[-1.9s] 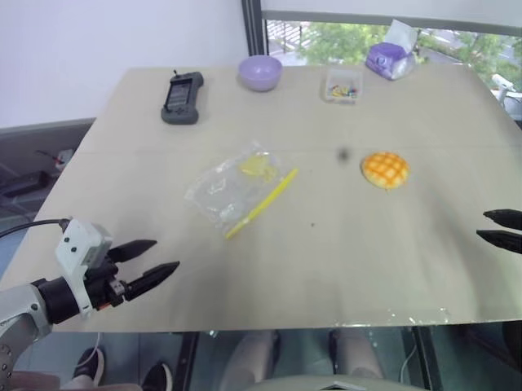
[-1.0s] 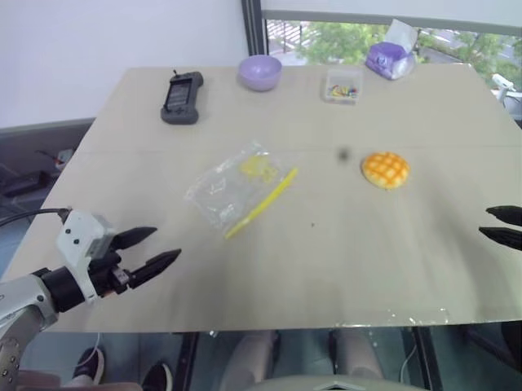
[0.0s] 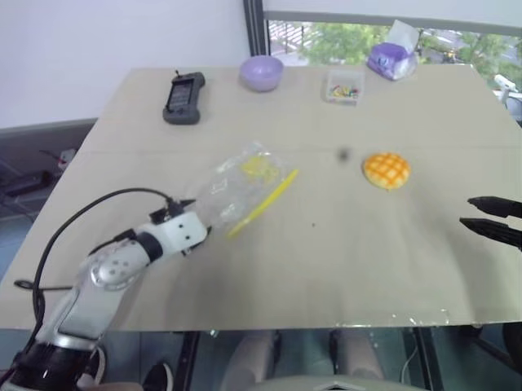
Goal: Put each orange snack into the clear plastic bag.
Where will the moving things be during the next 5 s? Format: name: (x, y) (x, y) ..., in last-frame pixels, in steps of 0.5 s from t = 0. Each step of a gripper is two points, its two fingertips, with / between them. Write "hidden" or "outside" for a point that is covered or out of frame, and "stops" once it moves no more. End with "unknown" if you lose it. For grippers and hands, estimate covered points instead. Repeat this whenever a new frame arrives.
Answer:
clear plastic bag with yellow zipper: (242, 189) (253, 181) (264, 174) (271, 170) (266, 175) (269, 172) (269, 170) (264, 169) (263, 171) (263, 171) (252, 189)
round orange bun: (385, 170) (386, 171) (387, 171) (387, 172) (386, 171) (385, 170) (380, 166) (378, 165) (378, 165) (374, 164) (373, 164)
left gripper: (197, 200)/(211, 228) (214, 195)/(224, 214) (231, 190)/(237, 200) (241, 190)/(244, 192) (241, 193)/(243, 195) (255, 188)/(257, 191) (263, 186)/(265, 188) (264, 188)/(266, 191) (263, 187)/(264, 190) (264, 190)/(266, 192) (263, 195)/(265, 197)
right gripper: (467, 200)/(459, 219) (462, 198)/(454, 217) (457, 196)/(449, 215) (453, 194)/(445, 213) (418, 198)/(411, 218) (355, 187)/(348, 207) (318, 160)/(314, 182) (303, 149)/(304, 164) (305, 159)/(304, 164) (308, 151)/(304, 179) (293, 152)/(291, 184)

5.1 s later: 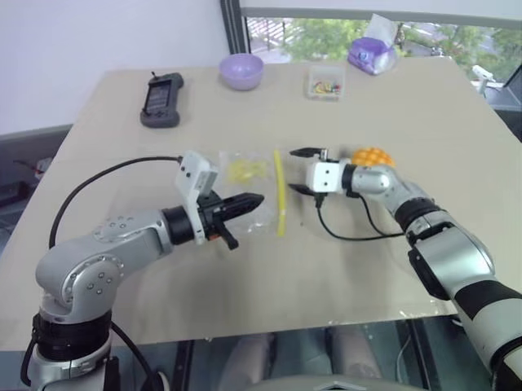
clear plastic bag with yellow zipper: (249, 193) (249, 193) (255, 191) (258, 191) (264, 187) (273, 178) (272, 174) (280, 207) (283, 218) (282, 208) (284, 199)
round orange bun: (373, 164) (373, 164) (379, 167) (386, 169) (387, 170) (389, 173) (389, 172) (380, 168) stops
left gripper: (263, 195)/(264, 198) (244, 214)/(245, 218) (239, 222)/(244, 226) (244, 217)/(272, 209) (262, 212)/(265, 216) (263, 204)/(266, 209) (258, 177)/(260, 180) (261, 198)/(262, 200) (259, 208)/(261, 211) (261, 207)/(262, 210) (261, 195)/(263, 197)
right gripper: (290, 152)/(288, 185) (301, 152)/(299, 187) (353, 150)/(339, 186) (377, 149)/(357, 187) (393, 132)/(370, 172) (392, 126)/(368, 166) (380, 143)/(359, 181) (334, 155)/(320, 191) (350, 183)/(343, 219) (328, 183)/(330, 213) (324, 189)/(327, 201)

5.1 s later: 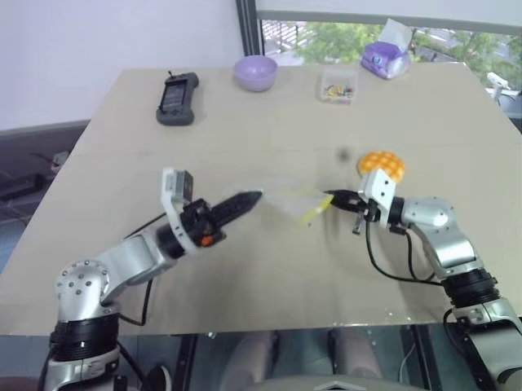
clear plastic bag with yellow zipper: (285, 197) (289, 175) (295, 162) (301, 148) (297, 152) (294, 152) (294, 152) stops
left gripper: (261, 191)/(263, 194) (245, 177)/(253, 184) (238, 171)/(252, 184) (231, 166)/(250, 184) (246, 166)/(266, 184) (257, 161)/(275, 180) (258, 161)/(276, 178) (272, 171)/(274, 174) (273, 173)/(275, 175) (273, 173)/(275, 176) (270, 178)/(273, 181)
right gripper: (325, 191)/(328, 199) (325, 179)/(323, 185) (322, 166)/(319, 170) (318, 152)/(316, 156) (315, 154)/(312, 157) (310, 155)/(308, 158) (309, 155)/(307, 158) (310, 153)/(305, 160) (323, 150)/(308, 170) (335, 157)/(318, 175) (306, 165)/(293, 176)

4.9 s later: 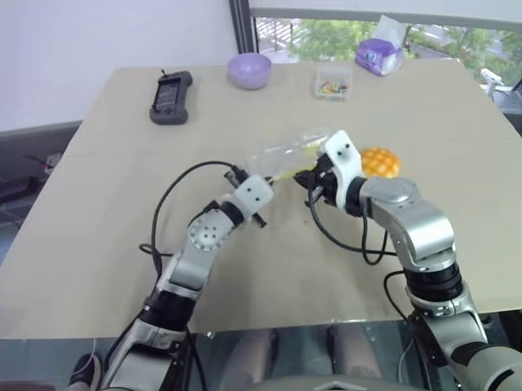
clear plastic bag with yellow zipper: (291, 156) (290, 155) (291, 156) (289, 157) (283, 159) (276, 159) (281, 153) (280, 167) (285, 168) (288, 165) (287, 164)
left gripper: (270, 178)/(273, 181) (271, 178)/(274, 182) (271, 179)/(274, 182) (271, 180)/(274, 183) (272, 181)/(275, 185) (273, 182)/(277, 186) (275, 181)/(278, 185) (278, 183)/(281, 187) (280, 185)/(282, 189) (278, 182)/(281, 186) (272, 174)/(276, 179)
right gripper: (308, 165)/(293, 177) (299, 166)/(293, 174) (296, 170)/(292, 175) (296, 172)/(293, 175) (299, 168)/(296, 172) (302, 166)/(300, 170) (286, 167)/(286, 176) (292, 165)/(287, 184) (292, 153)/(290, 188) (304, 145)/(303, 182) (312, 148)/(307, 183)

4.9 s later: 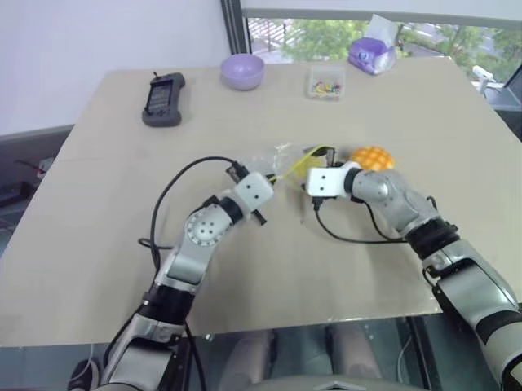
clear plastic bag with yellow zipper: (287, 165) (288, 162) (287, 160) (282, 158) (280, 157) (279, 157) (280, 158) (281, 159) (287, 162) stops
round orange bun: (371, 163) (374, 164) (377, 165) (375, 165) (362, 169) (352, 181) (354, 185) (356, 192) (335, 182) (322, 173) (304, 162)
left gripper: (273, 174)/(277, 178) (268, 175)/(272, 179) (263, 175)/(266, 179) (259, 173)/(262, 176) (257, 172)/(260, 176) (255, 171)/(259, 175) (255, 171)/(259, 174) (257, 171)/(261, 174) (268, 174)/(271, 178) (281, 179)/(283, 183) (287, 181)/(290, 185)
right gripper: (303, 150)/(301, 186) (346, 138)/(332, 172) (387, 133)/(363, 163) (381, 150)/(362, 164) (360, 164)/(352, 162) (359, 169)/(342, 189) (358, 178)/(348, 189) (358, 186)/(353, 194) (336, 177)/(330, 184) (319, 167)/(314, 174) (296, 159)/(291, 165)

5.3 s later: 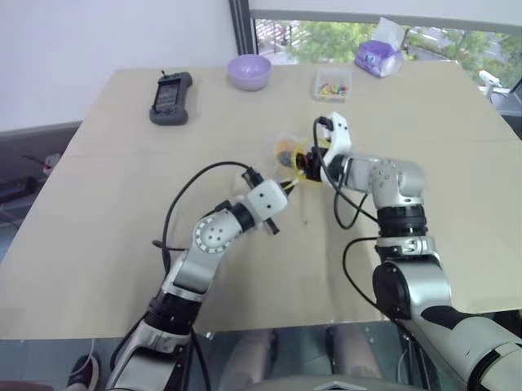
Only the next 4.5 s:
clear plastic bag with yellow zipper: (287, 160) (294, 166) (298, 168) (300, 169) (301, 169) (309, 155) (316, 145) (324, 163) (329, 168) (329, 168)
round orange bun: (294, 156) (309, 170) (308, 174) (308, 174) (310, 174) (316, 157) (322, 146) (325, 163) stops
left gripper: (291, 182)/(294, 186) (290, 180)/(292, 184) (289, 179)/(291, 183) (288, 178)/(291, 182) (287, 178)/(290, 182) (280, 152)/(283, 157) (274, 132)/(277, 137) (279, 151)/(282, 156) (287, 155)/(290, 160) (290, 156)/(292, 160)
right gripper: (281, 153)/(277, 160) (316, 167)/(300, 181) (365, 178)/(352, 206) (364, 176)/(356, 197) (350, 172)/(347, 179) (357, 142)/(355, 147) (366, 126)/(363, 139) (338, 147)/(335, 174) (300, 142)/(300, 170) (293, 149)/(293, 163)

